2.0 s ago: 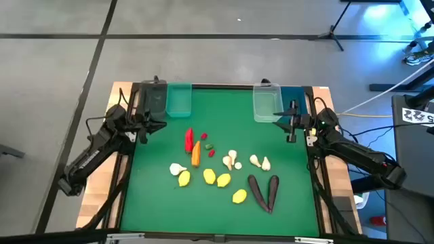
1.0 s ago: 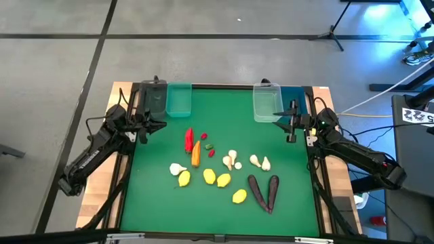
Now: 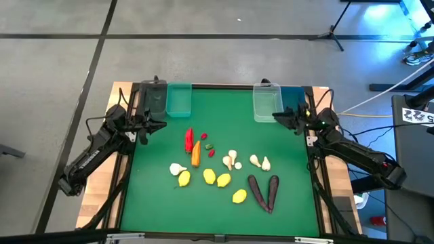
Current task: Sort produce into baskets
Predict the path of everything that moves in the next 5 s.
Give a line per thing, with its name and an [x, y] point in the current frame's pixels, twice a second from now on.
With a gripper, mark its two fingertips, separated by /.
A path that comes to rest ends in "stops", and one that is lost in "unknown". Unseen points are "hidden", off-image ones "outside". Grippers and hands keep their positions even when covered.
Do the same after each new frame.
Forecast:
dark purple eggplant: [273, 192] [273, 192] [273, 192] [273, 192] [273, 192] [273, 192] [273, 192] [273, 193] [273, 194] [273, 196] [277, 166]
robot's left gripper: [167, 124]/[167, 125] [164, 111]/[164, 111] [160, 103]/[160, 103] [130, 88]/[129, 89] [173, 95]/[173, 96] [176, 119]/[176, 119] [177, 126]/[175, 131] [179, 125]/[178, 134] stops
robot's right gripper: [274, 116]/[272, 113] [276, 106]/[275, 105] [284, 97]/[282, 94] [289, 97]/[290, 93] [287, 111]/[289, 108] [268, 146]/[269, 140] [272, 170]/[279, 162] [269, 181]/[283, 178] [263, 190]/[276, 189] [267, 192]/[273, 192] [272, 164]/[279, 163]

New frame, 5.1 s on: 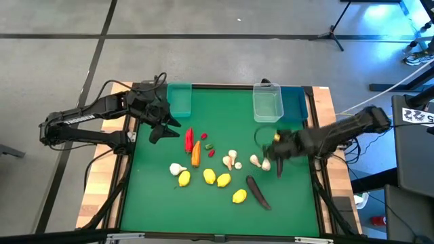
dark purple eggplant: [279, 158] [287, 108] [292, 100] [290, 100] [289, 101] stops
robot's right gripper: [274, 151]/[280, 151] [282, 104]/[289, 104] [288, 97]/[295, 98] [288, 94]/[295, 96] [287, 96]/[295, 97] [282, 91]/[292, 93] [256, 124]/[264, 119] [257, 172]/[265, 164] [252, 199]/[259, 190] [252, 196]/[260, 186] [253, 196]/[263, 184]

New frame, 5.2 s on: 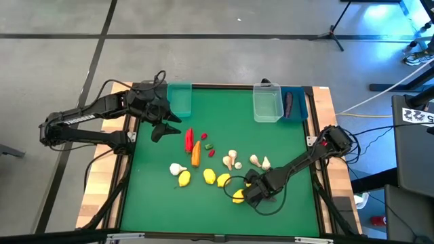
dark purple eggplant: [259, 189] [258, 186] [252, 180] [252, 180] [252, 180] [251, 180] [250, 180] [247, 174] [243, 155] hidden hidden
white garlic bulb: [233, 156] [233, 156] [233, 156] [233, 156] [233, 156] [233, 156] [233, 156] [232, 154] [230, 150] [228, 145] [228, 145]
small round garlic bulb: [238, 165] [238, 165] [238, 164] [238, 164] [238, 164] [238, 164] [238, 164] hidden hidden [240, 148] [240, 148]
robot's right gripper: [255, 194]/[262, 186] [251, 190]/[255, 186] [249, 167]/[253, 163] [247, 175]/[255, 167] [253, 193]/[262, 184] [252, 192]/[262, 183] [256, 190]/[259, 187] [249, 185]/[252, 182] [244, 159]/[247, 156] [240, 120]/[243, 117] [269, 97]/[273, 95]

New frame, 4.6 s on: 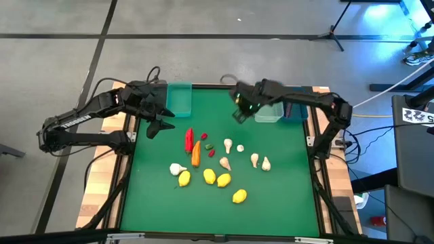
robot's right gripper: [245, 112]/[248, 110] [274, 96]/[277, 95] [294, 101]/[298, 101] [295, 104]/[299, 105] [295, 107]/[299, 108] [295, 109]/[299, 110] [291, 108]/[299, 110] [289, 102]/[297, 104] [265, 122]/[273, 120] [261, 157]/[268, 155] [263, 167]/[273, 165]

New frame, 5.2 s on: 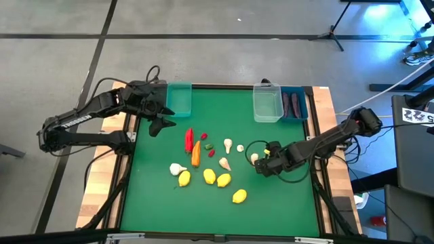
white garlic bulb: [266, 164] hidden hidden hidden hidden hidden hidden [271, 95] hidden hidden [271, 98]
robot's right gripper: [261, 166]/[274, 164] [261, 167]/[273, 165] [258, 166]/[270, 163] [262, 167]/[269, 165] [257, 168]/[263, 166] [249, 140]/[255, 138] [264, 103]/[271, 103] [269, 97]/[275, 97] [267, 96]/[277, 96] [253, 104]/[262, 103] [249, 137]/[258, 133]

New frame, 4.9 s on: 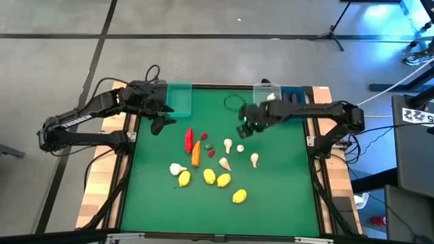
white garlic bulb: [254, 160] [254, 160] [254, 160] [254, 160] [254, 160] hidden hidden [267, 93] [267, 95] [262, 97] [258, 98]
robot's right gripper: [247, 131]/[256, 128] [252, 154]/[263, 153] [250, 159]/[259, 159] [250, 161]/[259, 161] [254, 161]/[258, 160] [246, 152]/[252, 152] [249, 112]/[255, 111] [266, 94]/[272, 93] [264, 94]/[269, 93] [263, 94]/[271, 92] [248, 94]/[255, 91]

